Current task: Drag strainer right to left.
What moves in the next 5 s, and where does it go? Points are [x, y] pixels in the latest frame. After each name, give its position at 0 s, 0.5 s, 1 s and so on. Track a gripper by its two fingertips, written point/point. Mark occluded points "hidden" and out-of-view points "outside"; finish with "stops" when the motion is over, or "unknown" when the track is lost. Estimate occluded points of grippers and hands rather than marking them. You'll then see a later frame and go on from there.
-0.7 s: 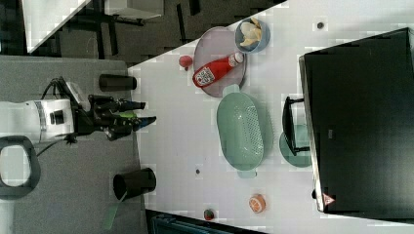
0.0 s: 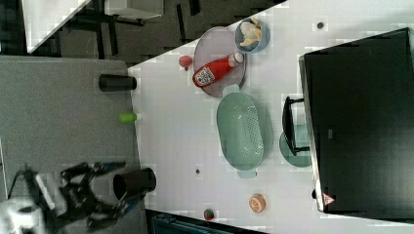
green oval strainer: [242, 131] [242, 131] [242, 131] [242, 131] [238, 135] [233, 139] [224, 142] [209, 142] [195, 143] [181, 143] [174, 143]
black robot gripper: [125, 164]/[140, 198] [165, 150]/[176, 181] [204, 136]/[212, 164] [243, 122]/[248, 147] [238, 126]/[242, 151] [231, 131]/[234, 155] [221, 134]/[223, 158] [207, 134]/[208, 157] [192, 134]/[194, 157] [180, 133]/[181, 155] [175, 135]/[175, 155]

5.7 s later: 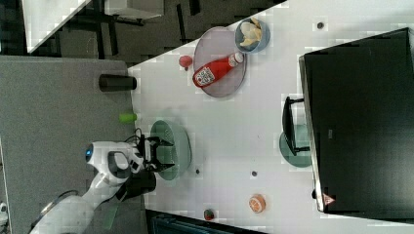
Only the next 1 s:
black robot gripper: [174, 145]/[175, 164] [147, 125]/[156, 149] [122, 107]/[138, 134]

